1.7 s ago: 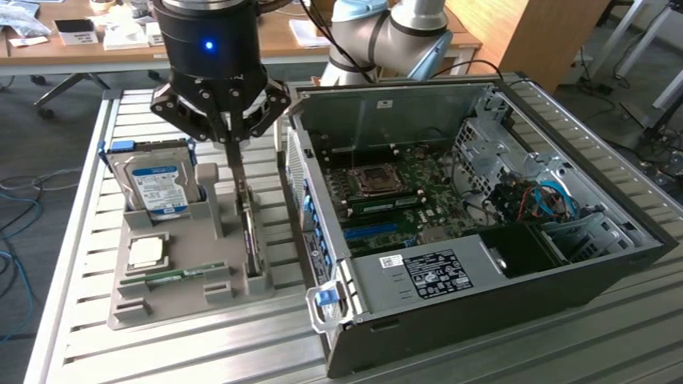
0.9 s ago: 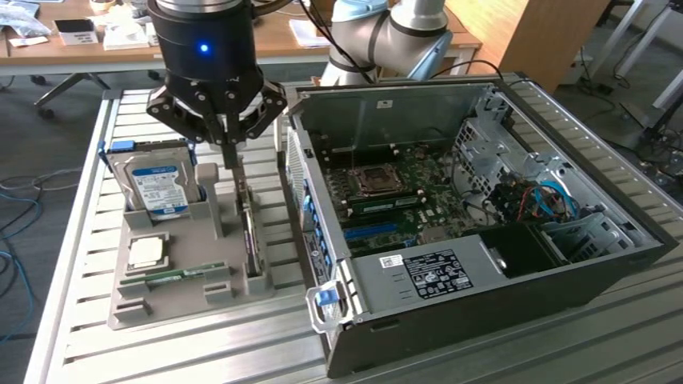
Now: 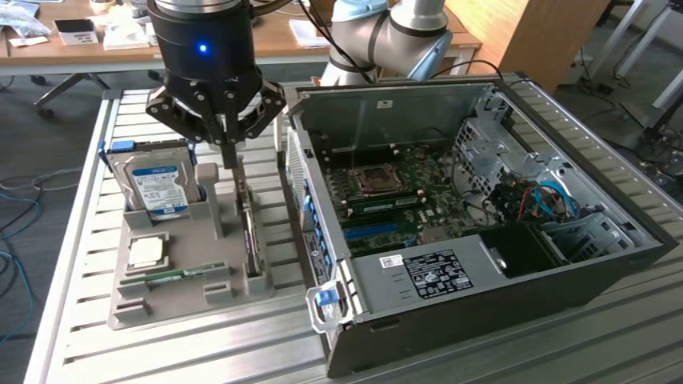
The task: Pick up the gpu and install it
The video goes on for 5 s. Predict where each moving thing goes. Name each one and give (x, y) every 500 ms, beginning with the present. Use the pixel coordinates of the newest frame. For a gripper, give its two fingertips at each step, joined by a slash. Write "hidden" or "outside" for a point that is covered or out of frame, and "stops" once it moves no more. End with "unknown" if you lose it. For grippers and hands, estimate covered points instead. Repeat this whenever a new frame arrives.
gripper: (232, 166)/(231, 166) (230, 166)/(230, 166) (230, 166)/(229, 166) (230, 166)/(229, 166) (230, 166)/(229, 166) (237, 165)/(222, 167) (245, 164)/(214, 167) stops

